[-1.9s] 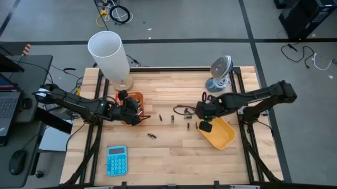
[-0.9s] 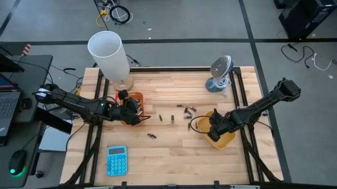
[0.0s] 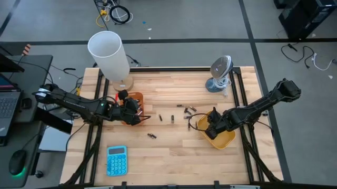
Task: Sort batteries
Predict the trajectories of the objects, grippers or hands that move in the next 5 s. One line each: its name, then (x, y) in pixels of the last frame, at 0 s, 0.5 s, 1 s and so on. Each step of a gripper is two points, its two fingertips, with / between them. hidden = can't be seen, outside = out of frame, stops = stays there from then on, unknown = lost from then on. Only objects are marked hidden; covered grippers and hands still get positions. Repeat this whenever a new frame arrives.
robot's right gripper: (212, 126)/(213, 125) (212, 127)/(212, 126) (211, 128)/(213, 126) (210, 129)/(212, 127) (200, 122)/(202, 120) (184, 115)/(184, 112) (179, 115)/(180, 112) (184, 119)/(184, 116) (185, 119)/(185, 115) (186, 121)/(186, 118) (186, 121)/(186, 118)

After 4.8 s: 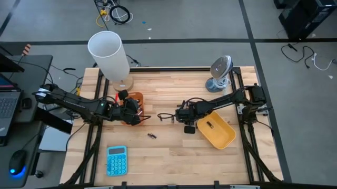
robot's right gripper: (186, 121)/(186, 118) (186, 121)/(186, 119) (184, 121)/(184, 118) (183, 120)/(184, 116) (184, 120)/(184, 115) (186, 121)/(187, 116) (185, 120)/(185, 115) (185, 120)/(185, 116) (185, 119)/(185, 118) (182, 117)/(182, 116) (179, 114)/(179, 114)

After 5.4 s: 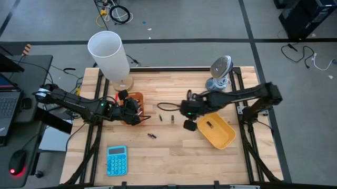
robot's left gripper: (140, 102)/(141, 104) (140, 102)/(141, 104) (140, 102)/(141, 104) (140, 102)/(141, 104) (140, 102)/(141, 104) (140, 102)/(141, 104) (140, 102)/(141, 104) (140, 102)/(141, 104) (154, 114)/(154, 117) (155, 120)/(154, 123) (149, 119)/(148, 122)
robot's right gripper: (186, 115)/(186, 114) (207, 122)/(207, 121) (207, 127)/(208, 126) (207, 127)/(208, 126) (207, 127)/(208, 126) (206, 128)/(208, 126) (208, 126)/(210, 124) (202, 119)/(204, 116) (199, 114)/(201, 112) (185, 110)/(186, 107) (178, 103)/(179, 100)

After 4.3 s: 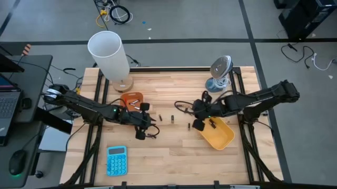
robot's left gripper: (156, 121)/(156, 124) (151, 119)/(150, 122) (147, 121)/(147, 123) (142, 118)/(142, 121) (141, 115)/(141, 118) stops
robot's right gripper: (191, 113)/(192, 110) (181, 106)/(182, 104) (176, 102)/(177, 99) (178, 108)/(179, 104) (179, 108)/(180, 103) (180, 109)/(181, 104) (180, 109)/(180, 106) (180, 108)/(180, 108) (179, 108)/(179, 108) (180, 109)/(180, 108) (199, 124)/(199, 124)

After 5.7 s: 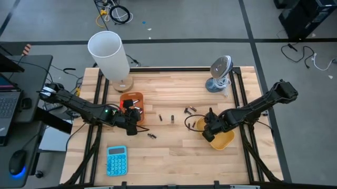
robot's right gripper: (211, 130)/(211, 130) (210, 130)/(211, 129) (206, 125)/(207, 124) (198, 109)/(198, 109) (191, 101)/(191, 101) (189, 104)/(190, 103) (190, 108)/(191, 107) stops

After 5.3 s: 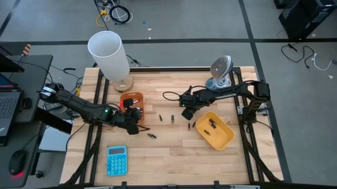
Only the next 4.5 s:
robot's right gripper: (190, 109)/(193, 105) (191, 111)/(194, 108) (190, 111)/(193, 108) (191, 110)/(192, 110) (191, 109)/(192, 108) (191, 105)/(191, 105) (199, 109)/(199, 109) (208, 125)/(208, 124) (208, 131)/(208, 131) (206, 131)/(207, 130)

